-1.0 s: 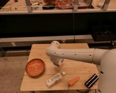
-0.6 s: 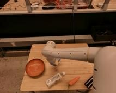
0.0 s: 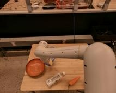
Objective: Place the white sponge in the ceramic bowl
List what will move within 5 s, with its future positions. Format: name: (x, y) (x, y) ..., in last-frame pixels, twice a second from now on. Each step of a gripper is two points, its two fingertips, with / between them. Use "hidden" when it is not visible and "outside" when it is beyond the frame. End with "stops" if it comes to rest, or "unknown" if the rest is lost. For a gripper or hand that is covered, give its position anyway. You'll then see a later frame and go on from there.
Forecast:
blue and white sponge: (50, 61) (47, 61) (44, 61) (43, 61) (42, 61) (42, 61) (41, 61) (40, 61) (39, 61) (37, 66) (36, 69)
robot's right gripper: (46, 64)/(46, 64) (43, 64)/(42, 64) (41, 64)/(40, 64) (40, 64)/(39, 64) (39, 64)/(39, 64) (39, 64)/(38, 64) (40, 65)/(36, 64) (42, 65)/(34, 64) (44, 66)/(32, 64) stops

